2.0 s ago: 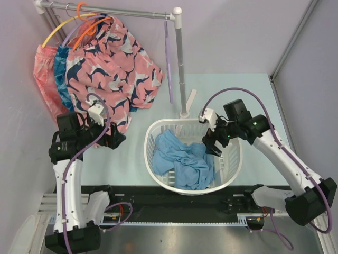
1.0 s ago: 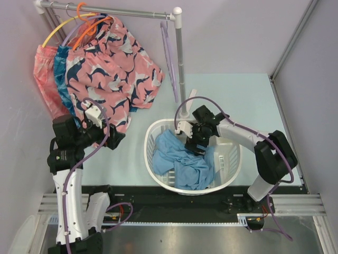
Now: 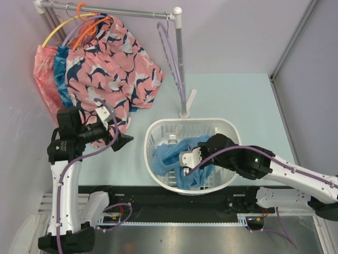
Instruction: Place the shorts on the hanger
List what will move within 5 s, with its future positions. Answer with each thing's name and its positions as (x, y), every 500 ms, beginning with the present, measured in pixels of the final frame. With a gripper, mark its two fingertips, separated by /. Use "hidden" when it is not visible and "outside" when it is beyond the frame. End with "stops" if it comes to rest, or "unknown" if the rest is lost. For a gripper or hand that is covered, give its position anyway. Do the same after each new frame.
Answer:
light blue shorts: (183, 161) (185, 144) (189, 143) (189, 148) (188, 148) (188, 147) (184, 152) (186, 159) (186, 162) (185, 164) (186, 165)
robot's left gripper: (122, 121)/(133, 137) (138, 116)/(144, 138) (153, 112)/(156, 138) (178, 126)/(178, 143) (175, 134)/(175, 134) (179, 134)/(179, 134) (167, 129)/(167, 158) (180, 171)/(169, 187) (193, 165)/(182, 174) (194, 175)/(188, 176) (193, 158)/(193, 158)
robot's right gripper: (199, 144)/(199, 144) (197, 117)/(197, 117) (199, 119)/(199, 118) (196, 124)/(196, 124) (200, 123)/(202, 117) (202, 100)/(203, 100) (190, 115)/(190, 115) (183, 127)/(183, 126) (180, 132)/(180, 131) (173, 137)/(173, 136) (183, 145)/(185, 121)

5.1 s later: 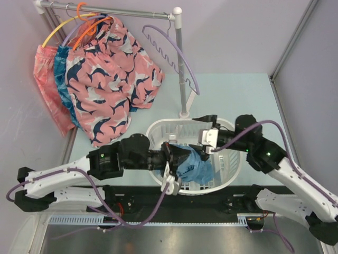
light blue shorts: (186, 165) (186, 159) (186, 154) (197, 145) (202, 136) (200, 131) (190, 129) (190, 144) (192, 141) (191, 138) (190, 142)
robot's left gripper: (191, 153)/(191, 153) (199, 126)/(199, 126) (201, 124)/(201, 124) (148, 90)/(159, 113) (166, 136)/(168, 159) (179, 130)/(185, 149) (148, 101)/(148, 101) (161, 132)/(161, 132) (164, 117)/(164, 117) (163, 109)/(165, 110) (150, 107)/(163, 114)
robot's right gripper: (189, 144)/(192, 120) (204, 152)/(209, 126) (197, 129)/(198, 126) (209, 111)/(210, 110) (208, 98)/(209, 97) (208, 94)/(209, 93) (223, 99)/(224, 98) (217, 124)/(217, 123) (218, 117)/(219, 116) (218, 113)/(225, 110) (221, 110)/(234, 103)

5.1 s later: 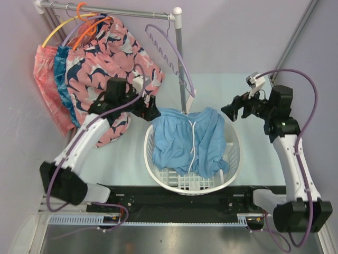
purple notched hanger: (172, 56) (172, 56) (172, 55) (170, 53) (166, 59) (173, 100) (181, 137) (188, 143) (196, 140) (196, 135) (204, 129)
robot's left gripper: (147, 106)/(161, 114) (139, 98)/(153, 110) (137, 99)/(152, 111) (137, 99)/(152, 111) (134, 100)/(150, 112) (122, 106)/(137, 129) (140, 121)/(145, 138) (150, 138)/(150, 139) (157, 136)/(157, 137) (159, 132)/(159, 133) (147, 102)/(154, 114)
robot's right gripper: (221, 108)/(235, 99) (187, 85)/(202, 69) (173, 77)/(181, 71) (175, 69)/(176, 68) (180, 77)/(181, 76) (206, 124)/(206, 122) (214, 150)/(214, 148) (211, 158)/(211, 143) (190, 136)/(192, 117) (182, 128)/(182, 125) (193, 119)/(193, 119)

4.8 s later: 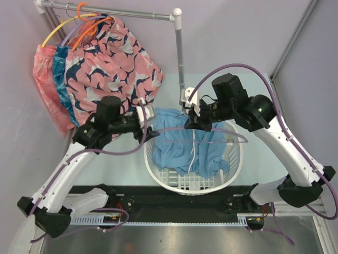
purple notched hanger: (196, 135) (220, 116) (227, 112) (227, 117) (219, 130) (223, 125) (222, 123) (219, 125) (212, 124) (204, 123) (193, 124)
robot's left gripper: (155, 118)/(160, 133) (152, 91)/(160, 103) (175, 108)/(176, 124) (174, 134)/(174, 134) (161, 121)/(162, 132) (156, 103)/(164, 113) (156, 109)/(164, 115) (160, 115)/(160, 115) (165, 115)/(165, 115) (172, 118)/(172, 118) (164, 109)/(169, 124)
robot's right gripper: (185, 126)/(185, 126) (219, 102)/(219, 102) (224, 97)/(224, 97) (220, 105)/(220, 105) (209, 124)/(209, 124) (212, 115)/(212, 115) (211, 114)/(211, 114) (209, 115)/(209, 115) (206, 116)/(206, 116) (198, 117)/(198, 117) (189, 117)/(189, 117)

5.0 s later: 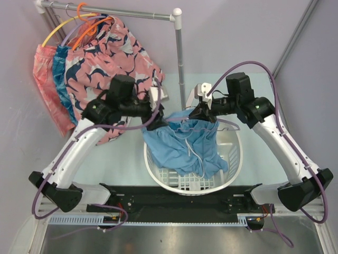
light blue shorts: (184, 144) (185, 145) (184, 147) (183, 151) (183, 152) (183, 152) (180, 149) (180, 143) (182, 139) stops
purple notched hanger: (193, 124) (190, 123) (191, 125) (190, 132) (193, 137) (194, 138) (189, 124) (183, 112) stops
robot's left gripper: (164, 109)/(168, 124) (153, 113)/(156, 133) (166, 122)/(166, 125) (163, 127)/(163, 130) (163, 129)/(162, 133) (163, 130)/(163, 133) (155, 122)/(155, 125) (144, 118)/(145, 121) (144, 112)/(145, 115) (148, 107)/(149, 110) (147, 111)/(148, 114)
robot's right gripper: (189, 117)/(189, 117) (188, 115)/(188, 115) (189, 121)/(189, 114) (214, 108)/(226, 91) (200, 124)/(209, 117) (195, 139)/(202, 132) (210, 131)/(210, 131) (228, 122)/(228, 122) (232, 112)/(232, 112) (219, 109)/(230, 103) (213, 99)/(225, 83)

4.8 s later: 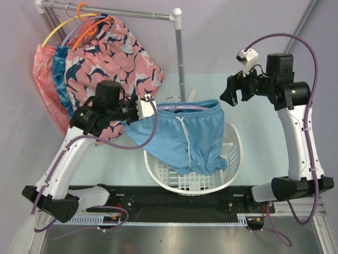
light blue shorts: (182, 135) (181, 138) (182, 139) (186, 132) (180, 130) (174, 126) (168, 123) (169, 113) (156, 104) (138, 96) (115, 91)
purple notched hanger: (180, 111) (182, 114) (184, 112) (189, 103) (179, 101) (172, 95) (167, 90) (167, 81) (165, 75) (138, 60) (113, 50)
robot's left gripper: (148, 110)/(149, 113) (149, 110)/(150, 113) (153, 106)/(154, 110) (148, 79)/(159, 98) (153, 98)/(162, 113) (174, 111)/(181, 121) (179, 110)/(186, 115) (180, 114)/(180, 114) (161, 99)/(161, 99) (127, 87)/(127, 87) (94, 69)/(94, 69)
robot's right gripper: (221, 97)/(234, 87) (199, 114)/(205, 95) (182, 109)/(182, 106) (190, 105)/(191, 103) (183, 102)/(185, 101) (171, 97)/(173, 97) (163, 94)/(165, 94) (162, 82)/(176, 81) (186, 75)/(208, 67) (214, 68)/(239, 62) (212, 69)/(236, 64)

